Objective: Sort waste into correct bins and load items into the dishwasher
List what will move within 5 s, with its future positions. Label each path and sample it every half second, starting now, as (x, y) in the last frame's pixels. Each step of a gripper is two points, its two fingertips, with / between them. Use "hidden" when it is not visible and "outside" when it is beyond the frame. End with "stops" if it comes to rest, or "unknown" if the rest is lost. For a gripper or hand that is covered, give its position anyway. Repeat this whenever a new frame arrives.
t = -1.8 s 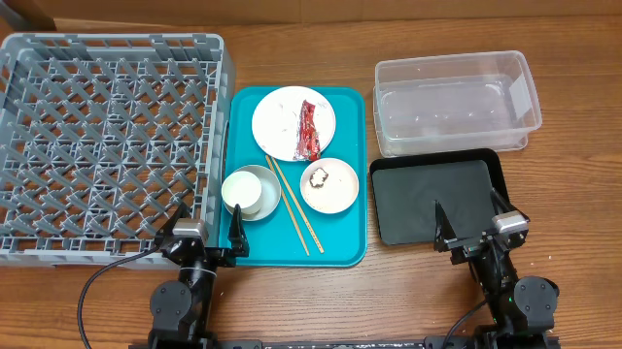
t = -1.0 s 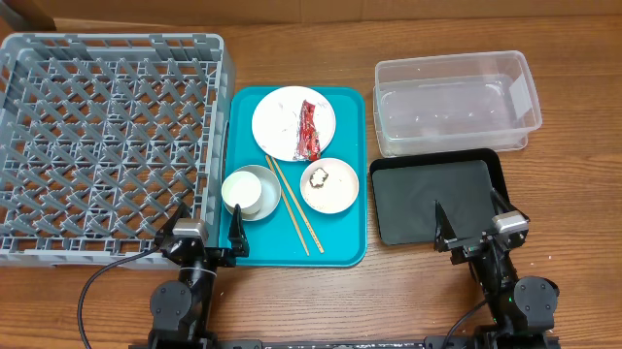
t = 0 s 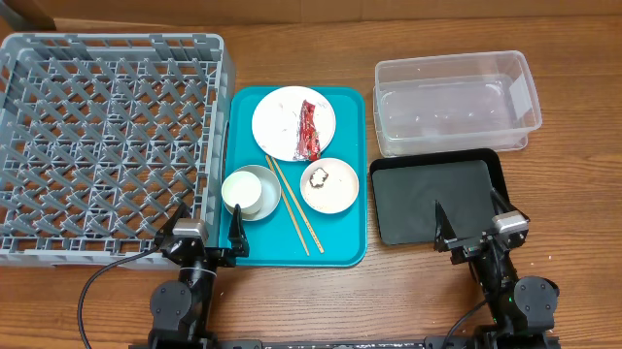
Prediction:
robot's left gripper: (186, 204)/(237, 206) (187, 205)/(238, 206) (186, 214)/(237, 215) (182, 216)/(235, 216) (184, 220)/(237, 220) (172, 231)/(225, 226) (151, 227)/(200, 211) stops
robot's right gripper: (436, 206)/(489, 193) (437, 206)/(487, 196) (442, 210)/(492, 203) (445, 190)/(496, 188) (436, 174)/(486, 177) (408, 158)/(456, 157) (331, 110)/(379, 99) (282, 115)/(328, 105) (283, 131)/(324, 126) (298, 136)/(307, 135) (334, 101)/(334, 101)

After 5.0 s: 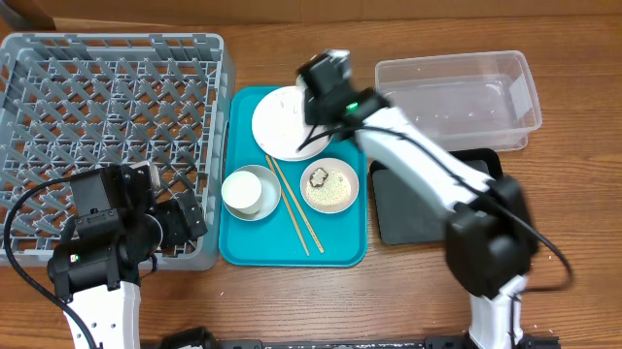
red wrapper: hidden (418, 99) (402, 111) (396, 115) stops
crumpled white napkin: (281, 122) (281, 122) (281, 122) (281, 122) (281, 122) (281, 122) hidden hidden (432, 123) stops
robot's right gripper: (334, 101)/(334, 101) (420, 85)/(429, 87) (386, 72)/(433, 83) (298, 79)/(343, 75) (268, 112)/(306, 103) (282, 129)/(296, 125) (320, 111)/(321, 111) (424, 97)/(436, 99) (434, 102)/(472, 112) (446, 152)/(487, 161) (364, 176)/(399, 167)

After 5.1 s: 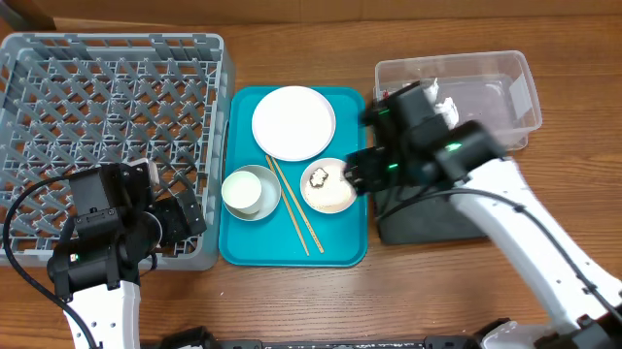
pale pink bowl: (329, 185) (329, 185) (329, 185) (329, 185) (333, 182) (358, 168) (408, 162) (415, 176) (434, 174) (449, 168) (448, 169)
white rice: (329, 188) (329, 188) (329, 188) hidden hidden (359, 171) (414, 166) (425, 186) (441, 202) (451, 205) (451, 205)
brown food scrap: (319, 177) hidden hidden hidden hidden hidden hidden (420, 175) hidden (470, 192) (470, 192)
robot's right gripper: (342, 182)/(376, 168) (299, 201)/(318, 189) (300, 203)/(315, 195) (302, 207)/(308, 204) (313, 202)/(313, 202) (333, 163)/(334, 163) (395, 149)/(396, 149) (404, 163)/(404, 163) (442, 157)/(442, 157) (458, 149)/(458, 149) (458, 149)/(458, 149)

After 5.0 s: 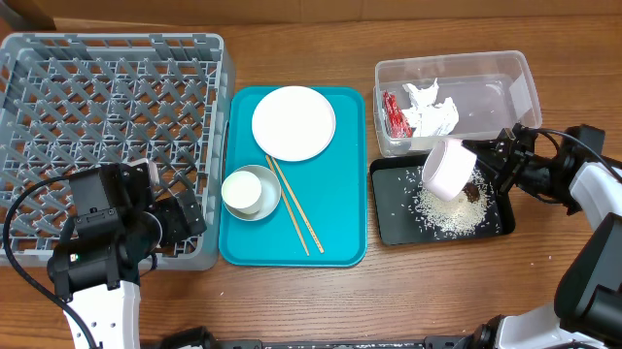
pale pink bowl: (448, 169) (429, 185) (408, 179) (345, 161) (312, 174) (312, 179) stops
white cup: (243, 192) (243, 192) (243, 192) (243, 192) (243, 192) (243, 192) (243, 192) (255, 191) (271, 165) (332, 130) (317, 142)
robot's left gripper: (151, 223)/(200, 206) (151, 222)/(200, 206) (151, 222)/(200, 205) (151, 222)/(200, 205) (151, 222)/(200, 205) (151, 222)/(200, 205) (150, 221)/(200, 205) (150, 221)/(200, 205) (151, 218)/(201, 202) (222, 171)/(265, 180) (277, 141)/(298, 175)
robot's right gripper: (458, 149)/(458, 149) (428, 171)/(428, 171) (398, 171)/(398, 171) (324, 179)/(324, 179) (296, 185)/(297, 184) (300, 196)/(307, 190) (262, 182)/(277, 172) (267, 199)/(271, 196) (291, 162)/(291, 162) (353, 137)/(353, 137) (335, 148)/(335, 148)

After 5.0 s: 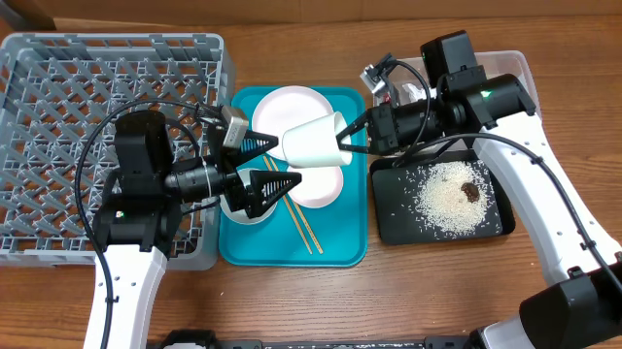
white cup: (317, 142) (306, 153) (303, 156) (302, 151) (261, 156) (157, 159) (143, 186) (150, 203) stops
robot's left gripper: (277, 141)/(298, 175) (293, 140)/(307, 184) (307, 145)/(316, 184) (304, 145)/(314, 173) (255, 159)/(280, 169) (139, 178)/(170, 169) (128, 201)/(156, 186) (130, 216)/(171, 192) (155, 167)/(196, 150) (233, 182)/(278, 190) (261, 209)/(283, 216)
robot's right gripper: (335, 148)/(335, 148) (319, 160)/(319, 160) (319, 162)/(319, 162) (319, 162)/(320, 162) (397, 139)/(405, 140) (484, 168)/(492, 170) (501, 170)/(512, 175) stops

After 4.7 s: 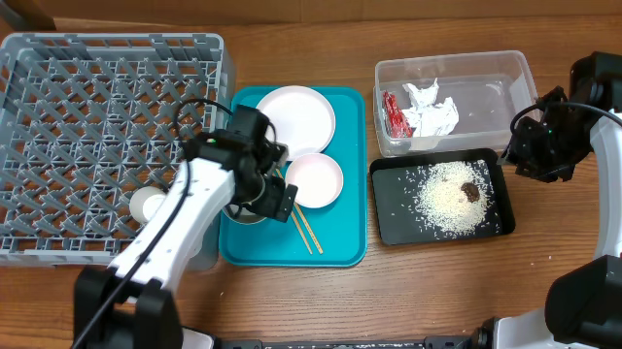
grey bowl: (249, 196) (250, 183) (251, 169) (231, 144) (204, 122) (180, 106) (169, 117) (158, 127) (149, 136) stops
robot's left gripper: (249, 199)/(289, 211) (265, 215)/(278, 219) (278, 189)/(278, 189) (247, 125)/(247, 126) (196, 107)/(196, 107) (188, 102)/(188, 102) (174, 109)/(174, 109) (126, 143)/(129, 125) (123, 123)/(136, 114) (216, 121)/(255, 129) (298, 127)/(340, 151)

